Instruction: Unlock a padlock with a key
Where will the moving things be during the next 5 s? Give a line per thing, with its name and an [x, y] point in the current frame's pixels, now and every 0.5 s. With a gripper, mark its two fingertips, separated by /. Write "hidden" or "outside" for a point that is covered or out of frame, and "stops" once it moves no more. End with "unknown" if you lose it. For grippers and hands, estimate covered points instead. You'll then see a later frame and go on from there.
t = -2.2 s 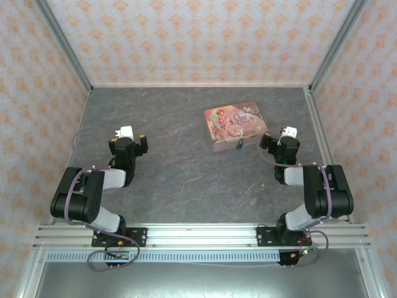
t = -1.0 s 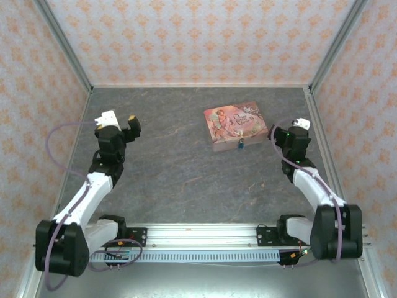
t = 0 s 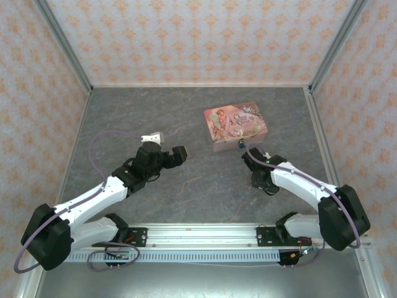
robot's left gripper: [165, 153]/[184, 150] [165, 153]/[185, 150] [164, 152]/[184, 149] [163, 152]/[183, 149] [160, 149]/[180, 147] [172, 144]/[189, 142] [192, 131]/[200, 132] [206, 135]/[210, 137] [210, 137]/[211, 138] stops
robot's right gripper: [257, 184]/[267, 184] [256, 185]/[264, 185] [255, 185]/[261, 185] [256, 184]/[258, 184] [256, 179]/[256, 179] [225, 160]/[225, 160] [213, 151]/[214, 151] [211, 151]/[211, 151] [210, 149]/[210, 149] [212, 150]/[213, 146] [209, 148]/[210, 144]

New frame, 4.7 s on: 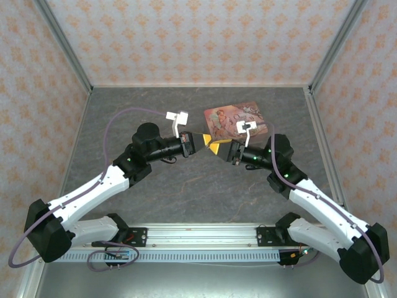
pink storybook box: [236, 126] [236, 126] [236, 126] [236, 126] [236, 126] [236, 126] [236, 126] [228, 130] [219, 135] [210, 140] [210, 140]
small metal key: [207, 147] [206, 146] [206, 145] [206, 145] [213, 148] [228, 153] [238, 158] [238, 161] [234, 165] [230, 168] [223, 159]
small blue padlock: hidden hidden hidden hidden hidden [240, 145] [240, 145] [230, 149] [217, 155] [203, 161] [203, 160]
robot's left gripper: [210, 138]/[210, 138] [210, 137]/[210, 137] [209, 136]/[209, 136] [209, 136]/[209, 136] [203, 136]/[210, 137] [194, 134]/[212, 131] [205, 138]/[223, 135] [203, 142]/[221, 138] [185, 146]/[202, 140] [167, 151]/[185, 144] [166, 153]/[184, 150]
robot's right gripper: [210, 149]/[212, 145] [208, 148]/[209, 144] [207, 148]/[208, 145] [206, 148]/[207, 146] [212, 148]/[212, 148] [232, 160]/[232, 160] [239, 163]/[240, 163] [240, 165]/[241, 165] [240, 166]/[240, 166] [229, 172]/[230, 172] [222, 170]/[222, 170]

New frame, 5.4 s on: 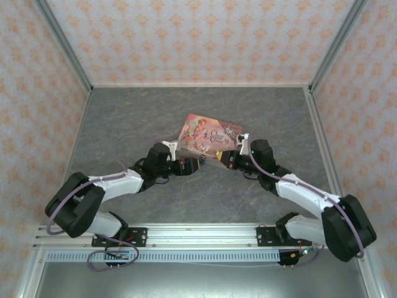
small metal key: [218, 151] [217, 146] [217, 145] [217, 146] [217, 146] [217, 147] [219, 156] [221, 168] [218, 169] [216, 166] [215, 163]
robot's left gripper: [185, 163]/[199, 164] [192, 163]/[205, 164] [197, 164]/[209, 165] [202, 161]/[211, 163] [206, 162]/[213, 163] [207, 162]/[212, 163] [209, 160]/[212, 160] [211, 158]/[214, 157] stops
robot's right gripper: [216, 156]/[217, 156] [215, 146]/[215, 146] [215, 149]/[215, 149] [215, 150]/[215, 150] [215, 150]/[215, 150] [215, 150]/[215, 150] [219, 153]/[219, 153] [221, 172]/[221, 172] [218, 173]/[218, 172] [215, 169]/[216, 169] [214, 166]/[215, 166]

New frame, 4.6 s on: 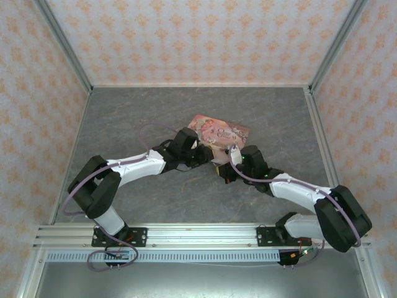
pink storybook box: [216, 140] [216, 140] [215, 138] [215, 138] [214, 137] [212, 135] [211, 134] stops
small metal key: [215, 165] [215, 163] [213, 161] [213, 160] [212, 159] [211, 157] stops
robot's left gripper: [212, 159]/[215, 157] [212, 158]/[215, 157] [211, 157]/[214, 156] [211, 157]/[214, 156] [211, 157]/[214, 155] [210, 154]/[213, 153] [208, 153]/[211, 152] [208, 153]/[211, 152] [209, 152]/[211, 151] [210, 151]/[213, 149] [210, 161]/[214, 159]
robot's right gripper: [215, 169]/[215, 168] [214, 166]/[215, 166] [213, 164]/[214, 164] [213, 163]/[213, 163] [212, 162]/[212, 162] [212, 158]/[212, 158] [211, 157]/[211, 157] [209, 156]/[209, 155] [208, 154]/[209, 154] [210, 153]/[210, 152] [210, 163]/[210, 163]

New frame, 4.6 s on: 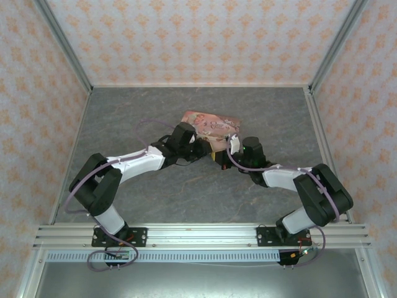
pink storybook box: [210, 131] [210, 133] [210, 134] [211, 136] [211, 136] [211, 136] [211, 135] [211, 136] stops
small metal key: [210, 152] [209, 155] [209, 159] [208, 162] stops
robot's left gripper: [211, 152]/[213, 151] [209, 163]/[214, 161] [199, 164]/[208, 158] [198, 161]/[204, 155] [200, 162]/[205, 156] [205, 162]/[208, 157] [208, 160]/[210, 157] [206, 161]/[208, 159] stops
robot's right gripper: [210, 154]/[210, 154] [209, 164]/[209, 164] [208, 164]/[208, 164] [207, 164]/[207, 164] [206, 164]/[207, 164] [206, 164]/[207, 164] [206, 164]/[206, 164] [208, 161]/[213, 160] [216, 164]/[222, 157] [213, 170]/[218, 160] [207, 174]/[209, 165]

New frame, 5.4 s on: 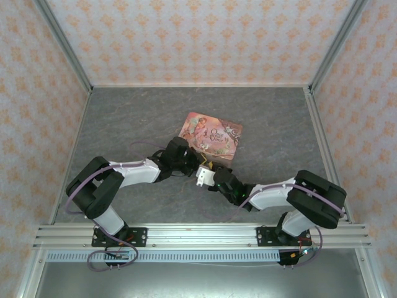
small metal key: [208, 163] [207, 163] [207, 163] hidden [206, 165] [205, 165] [205, 166] [205, 167] [196, 164] stops
robot's left gripper: [207, 161]/[207, 161] [207, 162]/[207, 162] [207, 162]/[207, 161] [207, 161]/[207, 160] [204, 163]/[207, 160] [193, 162]/[202, 154] [181, 162]/[192, 155] [174, 160]/[186, 152] [164, 144]/[178, 135] [170, 142]/[184, 136] [171, 144]/[185, 138]
robot's right gripper: [205, 171]/[206, 164] [204, 168]/[205, 164] [205, 164]/[205, 164] [205, 164]/[205, 164] [204, 166]/[204, 165] [203, 166]/[203, 166] [203, 169]/[203, 169] [203, 169]/[203, 169] [203, 170]/[212, 168] [203, 167]/[216, 165] [208, 158]/[220, 158]

